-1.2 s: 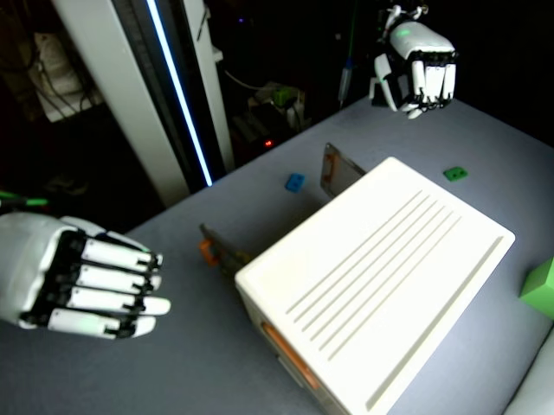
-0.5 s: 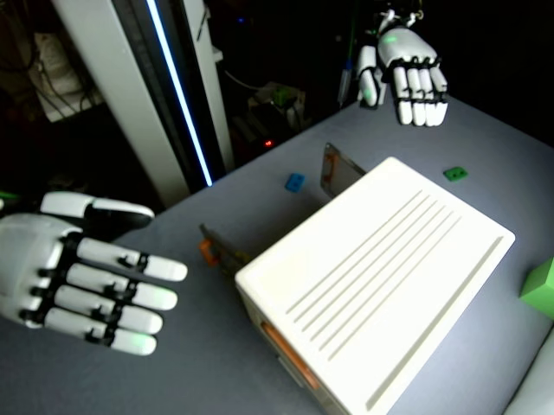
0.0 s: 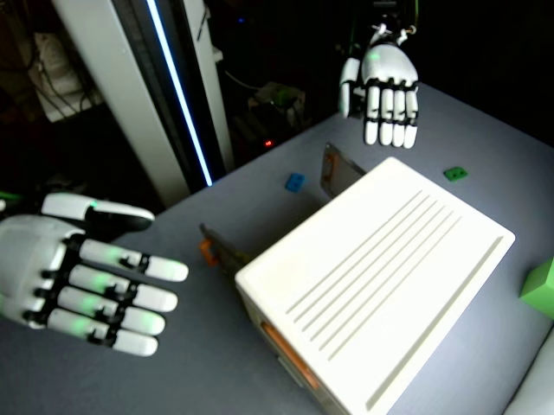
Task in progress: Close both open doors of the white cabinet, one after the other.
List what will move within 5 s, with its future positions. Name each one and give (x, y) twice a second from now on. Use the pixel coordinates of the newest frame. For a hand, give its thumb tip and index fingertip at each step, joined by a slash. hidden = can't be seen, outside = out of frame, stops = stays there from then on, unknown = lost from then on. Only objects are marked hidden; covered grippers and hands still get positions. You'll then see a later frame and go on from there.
translucent cabinet door with orange handle: (342, 176) (338, 179) (334, 183) (331, 190) (329, 195) hidden hidden hidden hidden hidden hidden
translucent cabinet door with orange handle: (225, 254) (225, 254) (225, 254) (225, 254) (225, 254) (226, 253) (229, 252) (229, 252) (229, 252) (236, 247) (247, 241)
left robot hand: (151, 218)/(185, 273) (152, 219)/(185, 275) (152, 219)/(185, 277) (153, 221)/(187, 278) (154, 224)/(188, 280) (154, 226)/(188, 283) (154, 225)/(190, 278) (159, 210)/(201, 259) (166, 207)/(211, 254) (178, 205)/(226, 247) (194, 199)/(245, 234)
right robot hand: (345, 116)/(370, 143) (334, 124)/(356, 152) (323, 132)/(341, 161) (317, 139)/(333, 169) (316, 144)/(330, 176) (316, 147)/(328, 181) (315, 141)/(330, 174) (323, 130)/(345, 162) (342, 123)/(374, 149) (351, 117)/(388, 141) (354, 117)/(389, 141)

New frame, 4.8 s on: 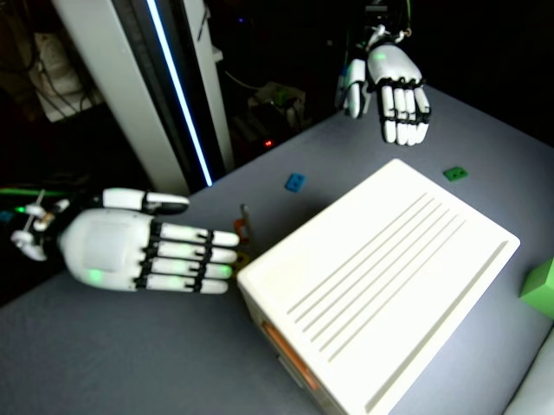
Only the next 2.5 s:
left robot hand: (187, 202)/(237, 239) (204, 195)/(257, 227) (222, 187)/(277, 214) (227, 177)/(283, 201) (212, 160)/(272, 183) (198, 152)/(261, 173)
right robot hand: (354, 117)/(390, 141) (354, 117)/(389, 141) (353, 117)/(389, 142) (353, 116)/(390, 140) (360, 110)/(402, 130) (370, 104)/(419, 115)

